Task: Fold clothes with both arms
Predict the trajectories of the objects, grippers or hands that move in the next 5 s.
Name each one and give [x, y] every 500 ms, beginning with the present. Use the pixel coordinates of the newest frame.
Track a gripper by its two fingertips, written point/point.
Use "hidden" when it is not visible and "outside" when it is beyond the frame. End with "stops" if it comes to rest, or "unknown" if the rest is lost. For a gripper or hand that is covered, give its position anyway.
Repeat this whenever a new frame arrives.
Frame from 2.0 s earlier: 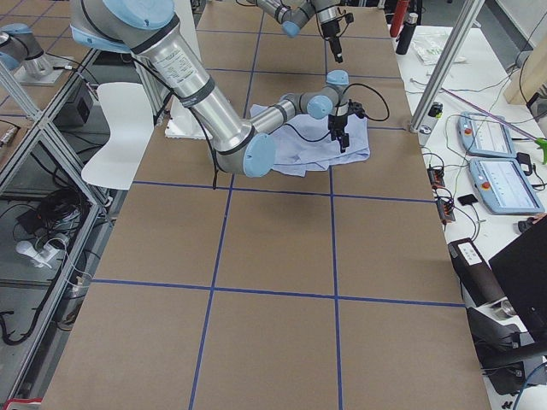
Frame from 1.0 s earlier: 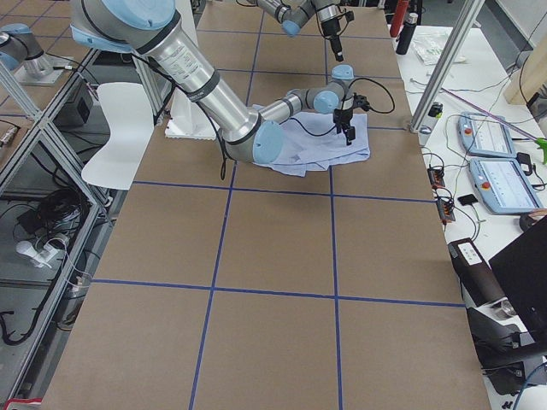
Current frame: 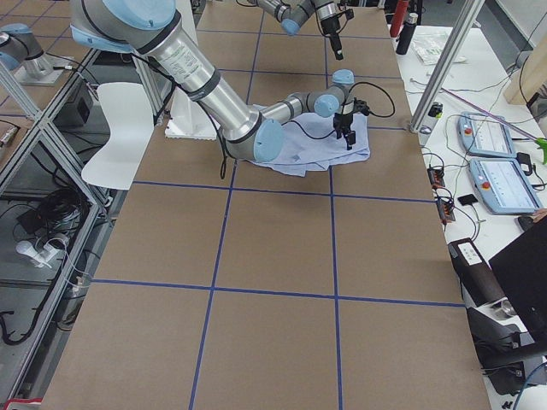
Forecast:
robot's right gripper: [339, 139]/[349, 149] [343, 141]/[353, 152] [349, 146]/[360, 157] [351, 153]/[363, 163] [353, 141]/[365, 151] [348, 144]/[360, 154] [345, 149]/[356, 159] [345, 152]/[356, 162] [348, 154]/[359, 164] [350, 158]/[362, 168] [352, 164]/[364, 175]

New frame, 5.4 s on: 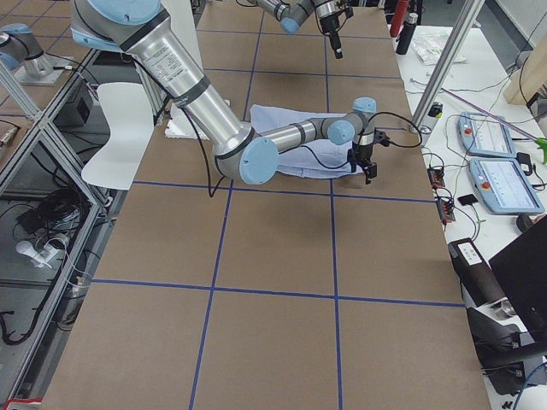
robot's left gripper: [339, 59]/[341, 60] [338, 60]/[340, 60] [319, 70]/[322, 70] [279, 88]/[284, 88] [262, 105]/[267, 108] [258, 111]/[261, 114] [262, 112]/[262, 112] [267, 110]/[267, 110] stops
robot's right gripper: [354, 172]/[367, 183] [351, 162]/[365, 174] [334, 147]/[345, 163] [314, 126]/[318, 145] [302, 113]/[303, 132] [300, 112]/[300, 131] [299, 113]/[298, 133] [286, 110]/[279, 127] [270, 118]/[257, 132] [260, 132]/[245, 143] [256, 137]/[242, 148]

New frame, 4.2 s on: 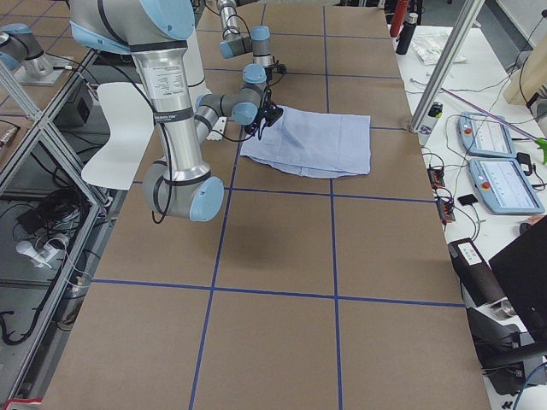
robot's right gripper: [266, 124]/[253, 136] [259, 134]/[244, 145] [256, 138]/[241, 148] [253, 141]/[239, 151] [255, 142]/[241, 151] [255, 142]/[242, 151] [252, 144]/[250, 146] [254, 143]/[251, 146] [257, 140]/[245, 148] stops

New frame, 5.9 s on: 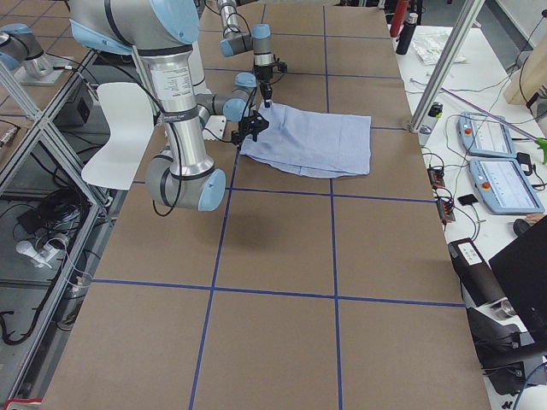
light blue shirt: [309, 143] [309, 143] [309, 143] [309, 142] [309, 142] [308, 141] [303, 135] [290, 129] [278, 124] [272, 120] [268, 116]
robot's left gripper: [268, 108]/[268, 108] [268, 108]/[268, 108] [268, 108]/[268, 108] [268, 108]/[268, 108] [268, 108]/[268, 108] [267, 105]/[268, 105] [259, 94]/[259, 94] [241, 86]/[241, 86] [226, 69]/[226, 69] [223, 56]/[223, 57] [238, 61]/[238, 61]
robot's right gripper: [254, 142]/[240, 150] [254, 142]/[240, 150] [253, 142]/[240, 149] [249, 144]/[244, 146] [248, 144]/[245, 146] [250, 142]/[250, 142] [249, 129]/[248, 130] [240, 114]/[239, 114] [230, 98]/[229, 98] [231, 86]/[230, 86] [246, 83]/[245, 84]

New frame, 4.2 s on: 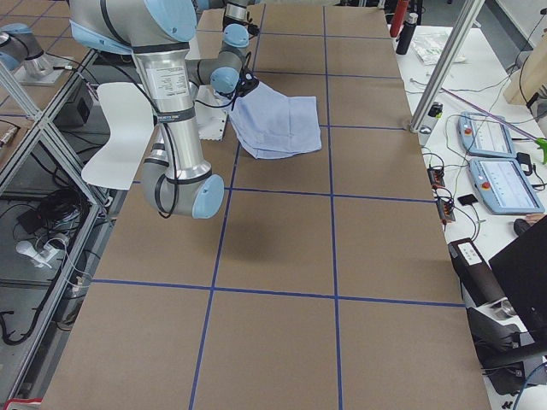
robot's left gripper: [222, 61]/[222, 61] [226, 59]/[226, 59] [244, 62]/[245, 62] [257, 72]/[257, 72] [262, 77]/[262, 77] [271, 78]/[272, 79] [275, 75]/[280, 78] [286, 63]/[297, 68] [297, 54]/[310, 59] [302, 48]/[314, 54] [300, 64]/[313, 69]
robot's right gripper: [228, 93]/[227, 93] [236, 85]/[235, 86] [250, 84]/[249, 85] [270, 94]/[269, 94] [283, 96]/[283, 97] [290, 101]/[290, 101] [294, 102]/[290, 105] [303, 92]/[290, 104] [302, 82]/[291, 96] [297, 82]/[288, 97] [301, 77]/[292, 93]

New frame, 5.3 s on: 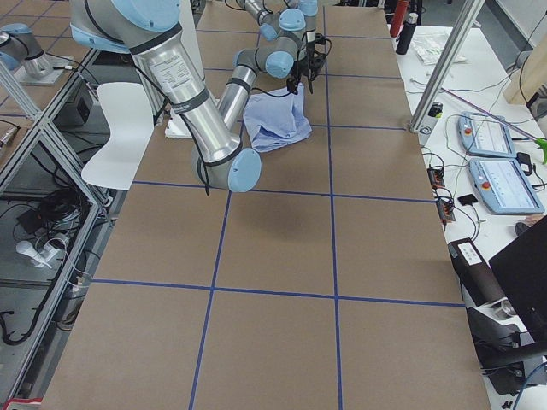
robot's left gripper: [298, 76]/[313, 81] [297, 74]/[310, 78] [299, 62]/[310, 64] [302, 63]/[307, 65] [303, 68]/[301, 70] [299, 75]/[296, 75] [300, 75]/[293, 77] [301, 84]/[293, 87] [298, 87]/[292, 89] [288, 75]/[288, 75] [285, 69]/[285, 69]

